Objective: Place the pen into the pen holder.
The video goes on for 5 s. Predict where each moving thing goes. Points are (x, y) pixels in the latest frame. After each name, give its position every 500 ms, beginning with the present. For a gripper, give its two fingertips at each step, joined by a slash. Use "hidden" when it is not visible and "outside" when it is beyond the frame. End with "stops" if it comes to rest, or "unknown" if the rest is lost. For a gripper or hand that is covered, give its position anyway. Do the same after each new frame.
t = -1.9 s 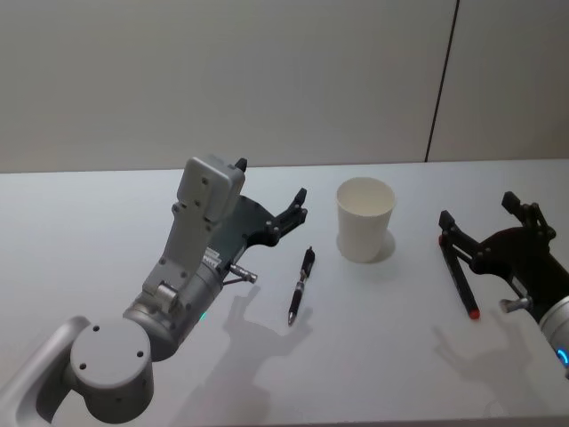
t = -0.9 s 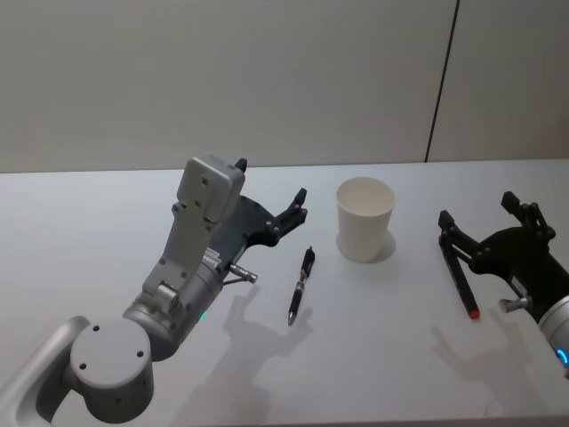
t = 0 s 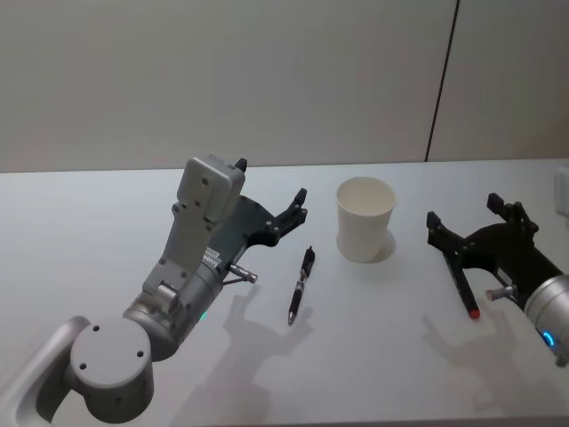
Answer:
robot's right gripper: (429, 218)/(487, 200) (432, 223)/(488, 206) (438, 228)/(492, 215) (443, 231)/(495, 222) (444, 234)/(495, 227) (441, 238)/(491, 232) (435, 238)/(484, 231) (432, 239)/(480, 231) (428, 243)/(475, 234) (433, 247)/(461, 242) (441, 249)/(450, 248)

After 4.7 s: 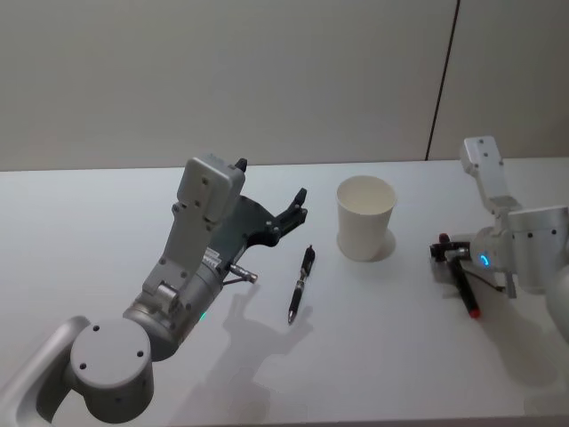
black marker with red ends: (459, 277) (459, 276) (457, 255) (452, 223) (438, 186) (414, 153) (388, 135) (373, 138) (366, 144) (361, 157) (369, 183)
robot's right gripper: (437, 249)/(455, 245) (441, 248)/(450, 247) (440, 224)/(449, 223) (435, 191)/(444, 189) (423, 153)/(433, 150) (399, 114)/(409, 111) (368, 97)/(378, 93) (356, 102)/(366, 98) (350, 112)/(360, 108) (349, 118)/(359, 114) (337, 129)/(368, 116)

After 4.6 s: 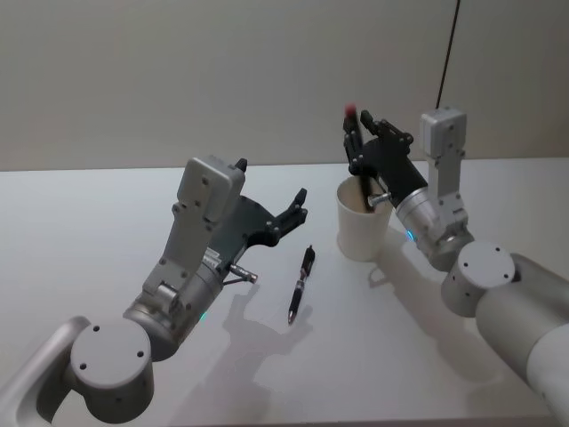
black marker with red ends: (360, 160) (372, 189) (379, 206) stops
robot's left gripper: (244, 163)/(302, 193) (244, 163)/(302, 193) (244, 163)/(302, 193) (244, 163)/(302, 193) (244, 163)/(302, 193) (244, 163)/(302, 193) (244, 163)/(302, 193) (244, 163)/(302, 193) (244, 164)/(302, 194) (241, 179)/(297, 208) (239, 215)/(293, 241)
robot's right gripper: (347, 120)/(360, 115) (336, 131)/(370, 117) (331, 134)/(379, 114) (341, 135)/(388, 116) (370, 144)/(419, 125) (407, 164)/(457, 144) (438, 192)/(489, 173) (453, 211)/(505, 192) (459, 217)/(512, 198) stops

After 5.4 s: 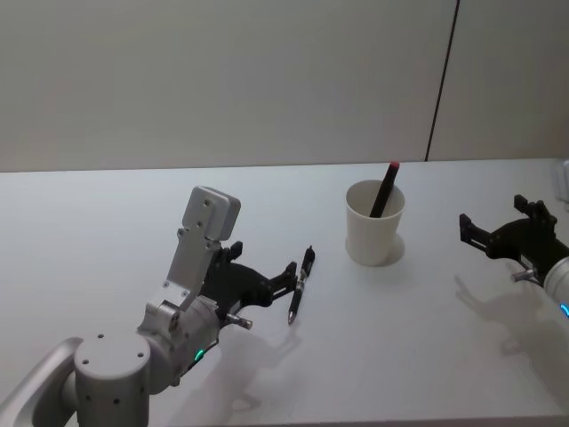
black and silver ballpoint pen: (301, 285) (301, 285) (301, 285) (301, 285) (301, 285) (301, 285) (301, 285) (304, 285) (305, 283) (296, 270) (283, 246)
robot's left gripper: (241, 246)/(293, 267) (244, 264)/(294, 282) (248, 271)/(296, 288) (257, 276)/(303, 295) (266, 277)/(312, 297) (271, 278)/(317, 298) (282, 283)/(314, 297) (294, 293)/(305, 297) (297, 296)/(304, 299) (278, 278)/(285, 281) (246, 260)/(254, 262)

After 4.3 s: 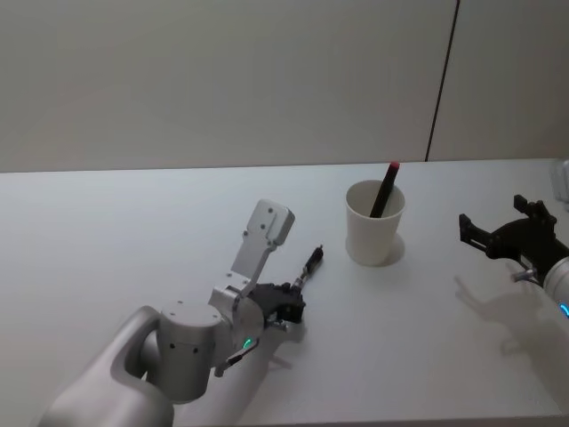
black and silver ballpoint pen: (300, 280) (288, 256) (276, 231) (263, 206) (298, 190) (342, 193) (382, 208) (403, 221) (413, 227) stops
robot's left gripper: (290, 289)/(297, 292) (257, 266)/(264, 269) (240, 245)/(248, 248) (248, 222)/(256, 226) (277, 204)/(285, 209) (319, 205)/(325, 213) (359, 224)/(364, 233) (378, 237)/(382, 245) (384, 240)/(388, 248) stops
robot's right gripper: (462, 219)/(514, 200) (462, 219)/(514, 200) (462, 219)/(514, 200) (462, 219)/(514, 200) (462, 219)/(514, 200) (462, 219)/(514, 200) (462, 219)/(514, 200) (462, 219)/(514, 200) (462, 219)/(514, 200) (461, 222)/(512, 202) (462, 236)/(509, 215)

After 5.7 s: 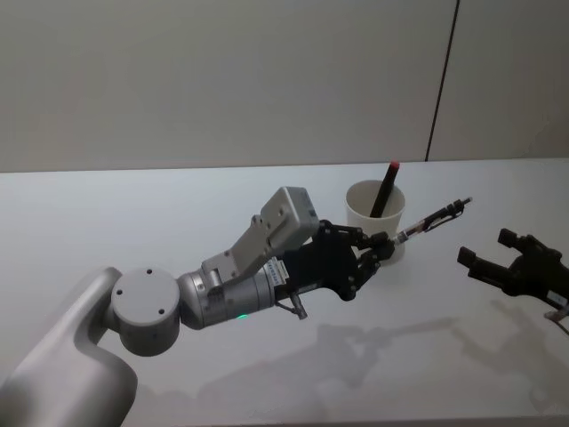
black and silver ballpoint pen: (415, 229) (415, 229) (415, 229) (415, 229) (415, 229) (415, 229) (415, 229) (415, 228) (416, 226) (418, 224) (422, 219)
robot's left gripper: (386, 241)/(390, 249) (386, 241)/(390, 249) (386, 241)/(390, 249) (386, 241)/(390, 249) (386, 241)/(390, 249) (386, 241)/(390, 249) (386, 241)/(390, 249) (386, 241)/(390, 249) (386, 241)/(391, 249) (383, 228)/(400, 260) (376, 217)/(406, 273)
robot's right gripper: (460, 255)/(500, 235) (456, 252)/(489, 236) (445, 249)/(473, 236) (435, 237)/(461, 229) (424, 224)/(448, 221) (415, 220)/(438, 222) (413, 217)/(432, 221) (421, 210)/(430, 213) (434, 205)/(436, 206) (438, 202)/(441, 203) (442, 191)/(445, 191)

